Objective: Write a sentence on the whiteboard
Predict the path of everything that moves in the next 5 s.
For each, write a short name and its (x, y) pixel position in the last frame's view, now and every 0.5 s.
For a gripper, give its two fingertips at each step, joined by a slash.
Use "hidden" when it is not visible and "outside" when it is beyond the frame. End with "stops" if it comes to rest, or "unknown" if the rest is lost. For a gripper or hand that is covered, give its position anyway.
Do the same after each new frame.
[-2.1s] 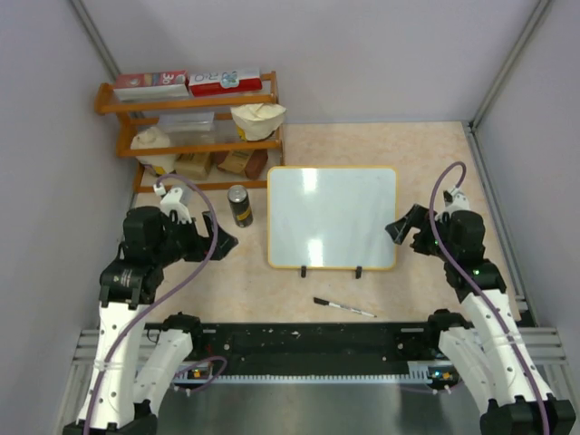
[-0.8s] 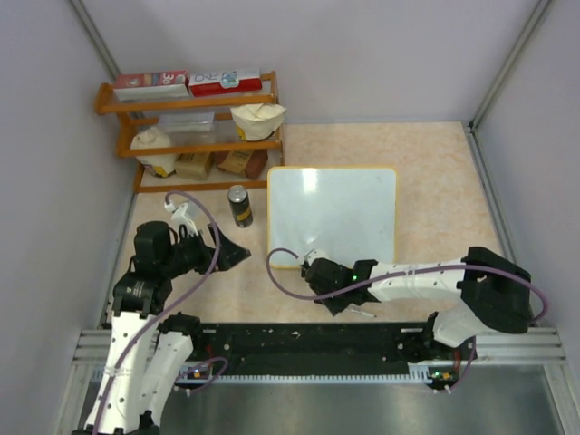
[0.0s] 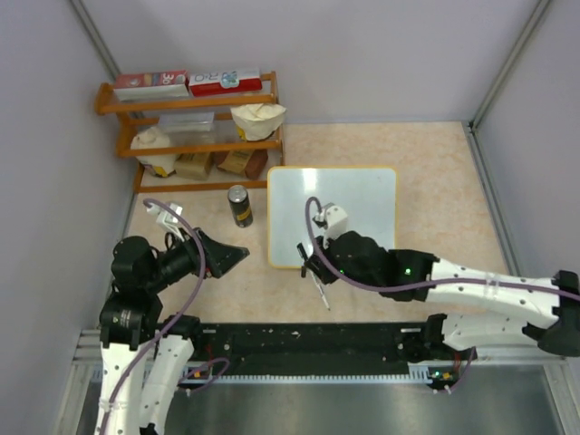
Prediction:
black and white marker: (314, 276) (326, 250) (331, 243) (328, 242) (316, 245) (324, 245) (326, 248) (339, 239) (350, 236) (349, 234) (343, 240)
robot's left gripper: (230, 247)/(247, 248) (264, 240)/(275, 247) (331, 245)/(345, 256) (341, 247)/(342, 248) (324, 261)/(325, 263) (334, 263)/(334, 265) (334, 267)/(334, 269) (320, 262)/(326, 283) (330, 254)/(337, 270) (334, 258)/(334, 258) (327, 271)/(327, 271)
robot's right gripper: (307, 261)/(308, 261) (328, 230)/(328, 230) (334, 225)/(334, 225) (334, 224)/(354, 219) (332, 239)/(349, 222) (317, 253)/(320, 240) (319, 246)/(319, 245) (336, 236)/(337, 235) (343, 233)/(344, 232) (337, 247)/(349, 231) (337, 265)/(342, 245)

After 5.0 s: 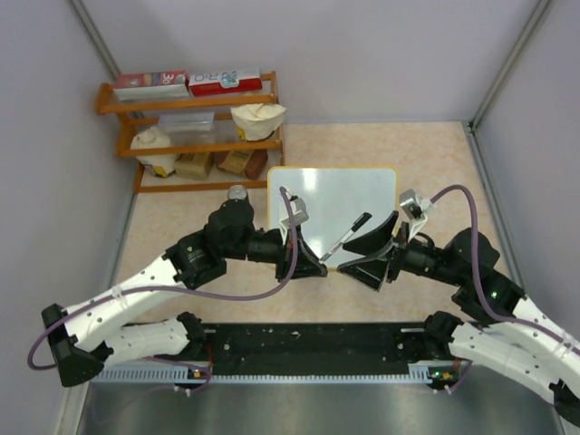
black and white marker: (343, 240) (346, 244) (349, 244) (360, 244) (360, 247) (360, 246) (353, 242) stops
robot's left gripper: (327, 270)/(327, 271) (329, 275)/(329, 275) (327, 271)/(328, 279) (292, 259)/(310, 276) (267, 255)/(293, 259) (258, 234)/(280, 232) (267, 231)/(287, 230) (284, 233)/(294, 234) (297, 243)/(297, 243) (292, 256)/(292, 256) (281, 274)/(290, 275)
robot's right gripper: (337, 265)/(342, 245) (331, 256)/(332, 250) (334, 251)/(334, 250) (351, 245)/(351, 244) (354, 250)/(354, 249) (353, 247)/(353, 247) (344, 243)/(345, 242) stops

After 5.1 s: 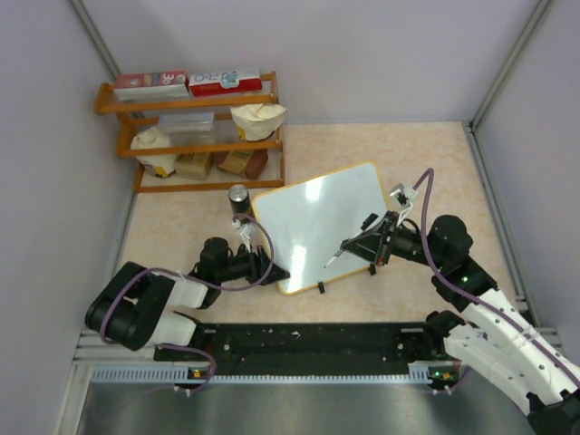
black and white marker: (350, 241) (347, 238) (346, 231) (346, 225) (347, 223) (345, 216) (344, 210) (344, 205) (336, 201) (318, 194) (304, 188)
robot's left gripper: (280, 271)/(289, 273) (258, 246)/(277, 251) (243, 227)/(268, 227) (227, 218)/(255, 217) (240, 237)/(264, 235) (239, 229)/(260, 227) (259, 220)/(273, 220) (272, 219)/(275, 220) (278, 220)/(278, 220) stops
robot's right gripper: (342, 243)/(342, 243) (339, 242)/(340, 242) (340, 229)/(340, 228) (339, 227)/(339, 227) (339, 225)/(340, 224) (339, 223)/(340, 222) (336, 210)/(337, 209) (335, 208)/(335, 207) (333, 203)/(333, 203) (311, 192)/(311, 191) (295, 187)/(296, 187)

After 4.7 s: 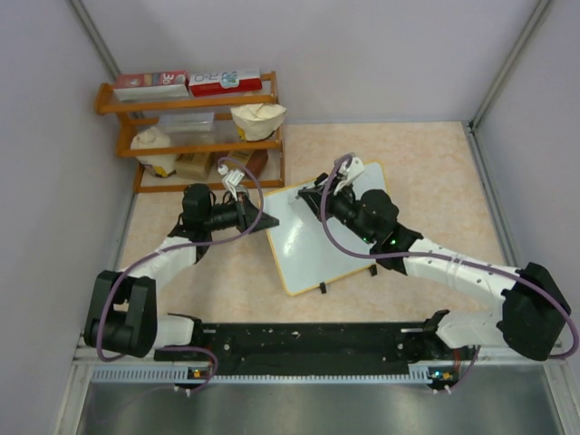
robot's right gripper: (300, 190)/(301, 189) (294, 187)/(295, 187) (292, 186)/(293, 186) (299, 182)/(300, 181) (299, 185)/(300, 185) (297, 189)/(297, 188) (297, 188)/(298, 188) (297, 186)/(298, 185) (297, 185)/(298, 185) (298, 190)/(299, 190) (302, 202)/(303, 202)

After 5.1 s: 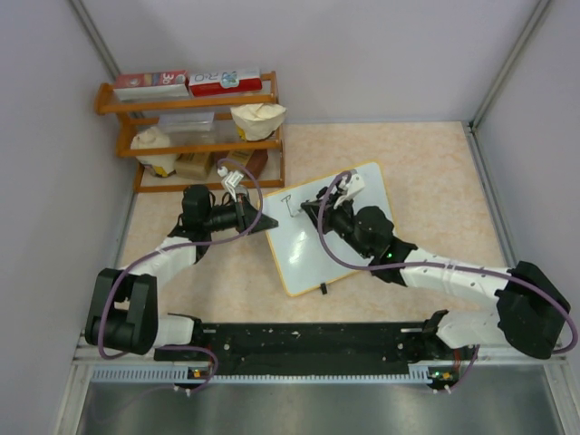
black and white marker: (310, 202) (315, 188) (314, 189) (313, 197) (316, 194) (319, 187) (323, 187) (322, 188) (321, 194) (323, 194) (325, 189)
robot's right gripper: (303, 203)/(304, 202) (310, 188)/(311, 187) (308, 190)/(309, 189) (307, 197)/(308, 196) (311, 196)/(312, 195) (310, 187)/(311, 187) (318, 186)/(319, 186) (318, 188)/(319, 188) (315, 194)/(316, 194) (318, 194)/(319, 194) (321, 189)/(322, 188)

